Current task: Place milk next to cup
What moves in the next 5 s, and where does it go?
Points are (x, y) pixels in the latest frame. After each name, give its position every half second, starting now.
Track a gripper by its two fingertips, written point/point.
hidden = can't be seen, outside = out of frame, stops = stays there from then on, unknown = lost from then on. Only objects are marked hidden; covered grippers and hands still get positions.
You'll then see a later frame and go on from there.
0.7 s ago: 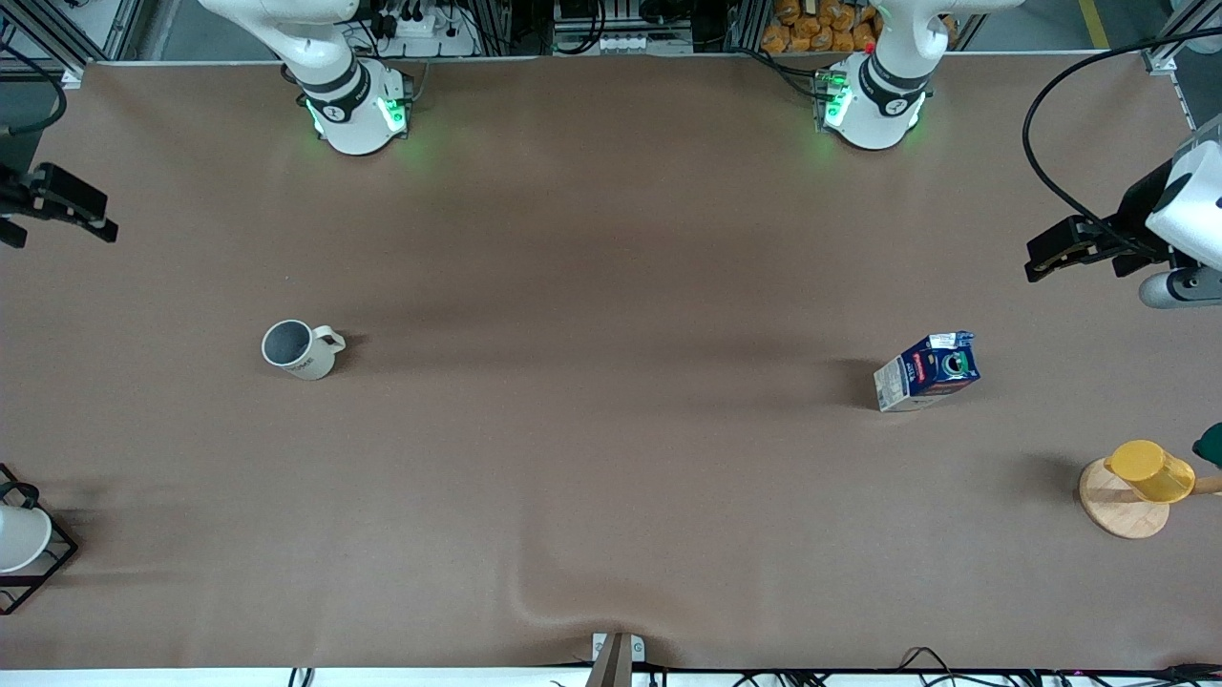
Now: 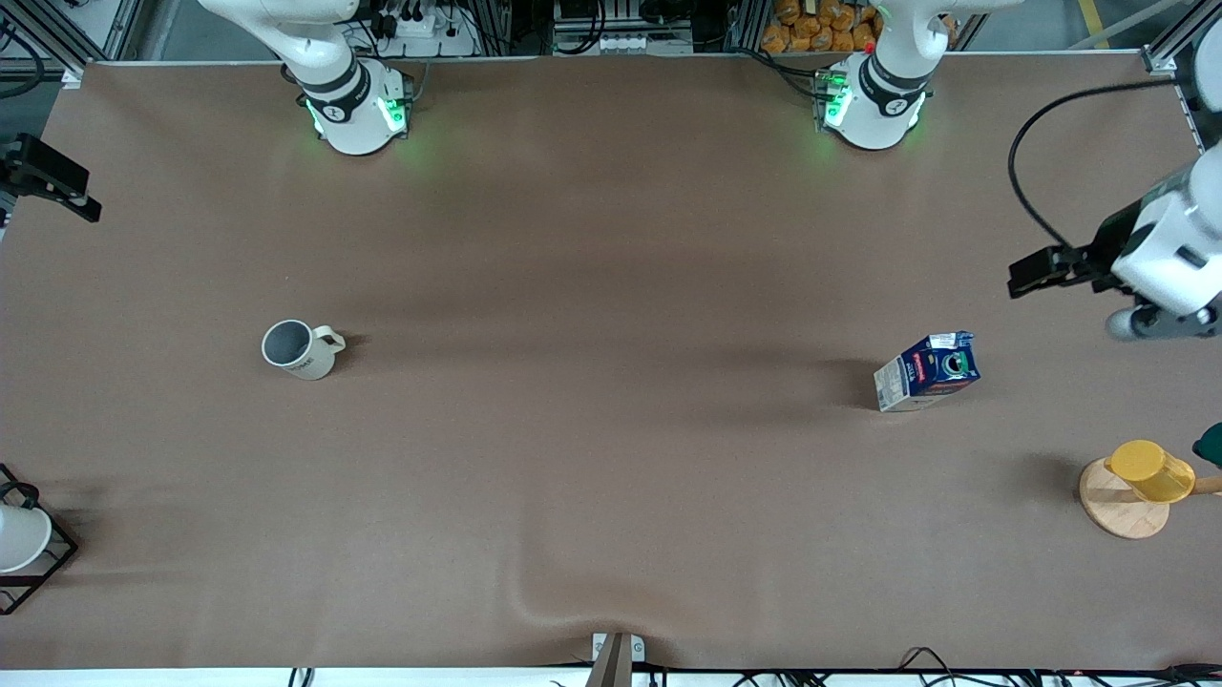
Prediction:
white mug with grey interior: (302, 349) (302, 349) (302, 349) (302, 349) (302, 349) (302, 349) (305, 348) (394, 325) (524, 296) (592, 296) (608, 316)
robot's left gripper: (1014, 292)/(1090, 285) (985, 339)/(1052, 331) (956, 353)/(1018, 347) (945, 359)/(1004, 352) (933, 365)/(989, 358) (927, 366)/(983, 359) (923, 368)/(977, 362) (928, 369)/(967, 364) (934, 372)/(962, 369) (945, 383)/(975, 380) (940, 381)/(972, 379)
robot's right gripper: (9, 224)/(98, 218) (89, 293)/(166, 285) (176, 334)/(240, 327) (234, 337)/(286, 311) (283, 341)/(327, 310) (304, 336)/(336, 313) (316, 335)/(318, 334) (375, 331)/(377, 330) (548, 273)/(550, 273) (614, 292)/(616, 291) (630, 312)/(632, 312)

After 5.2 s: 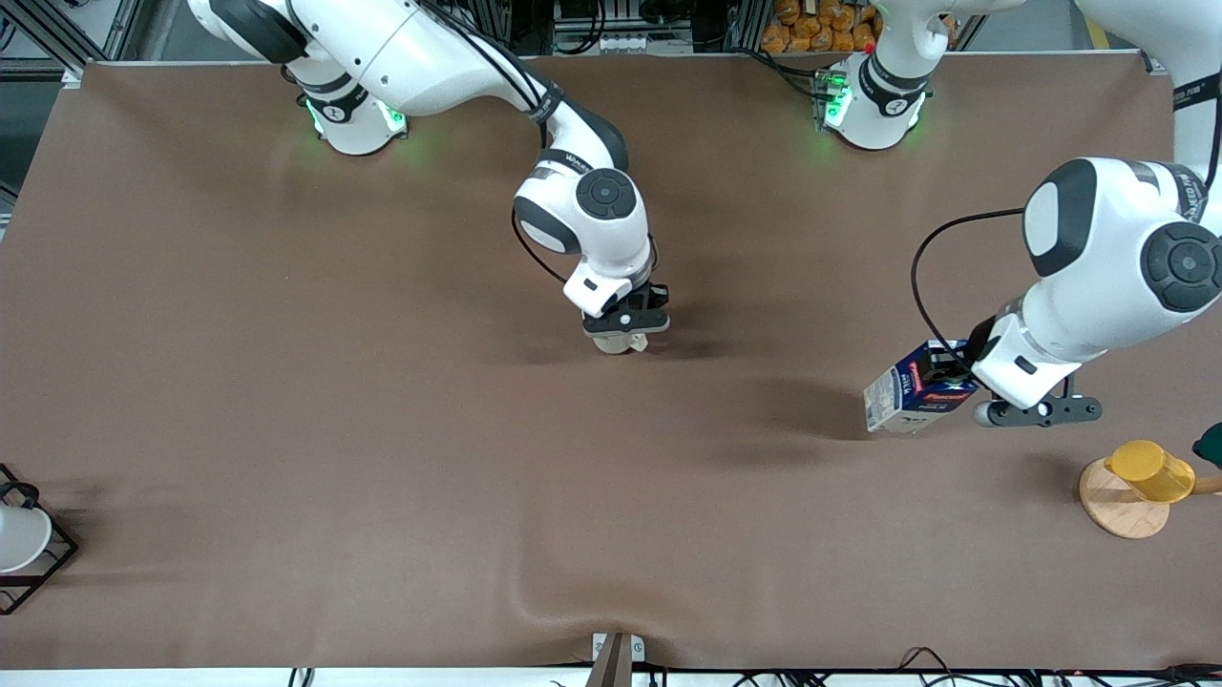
blue and white milk carton: (918, 389) (853, 354) (788, 319) (724, 282) (664, 249) (627, 248) (621, 264) stops
robot's left gripper: (926, 379)/(958, 377) (916, 377)/(948, 375) (825, 325)/(858, 323) (711, 260)/(743, 257) (642, 227)/(674, 228) (605, 232)/(635, 231) (603, 252)/(632, 251) (597, 257)/(628, 256) (581, 261)/(636, 257) (630, 268)/(692, 255) (850, 324)/(919, 304)
robot's right gripper: (631, 321)/(634, 321) (585, 325)/(626, 324) (467, 276)/(532, 273) (223, 288)/(293, 282) (64, 254)/(141, 252) (17, 236)/(100, 234) outside/(81, 226) stops

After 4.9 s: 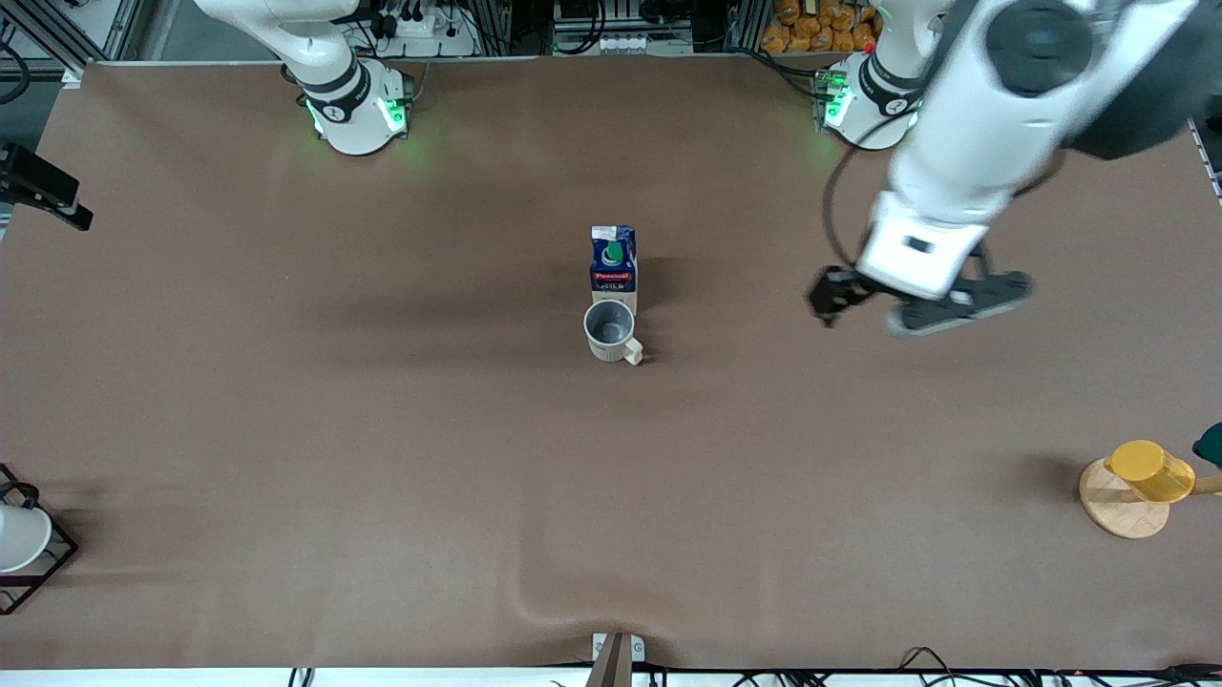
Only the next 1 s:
robot's left gripper: (828, 321)/(897, 301) (961, 309)/(1035, 289) (1023, 275)/(1104, 261)

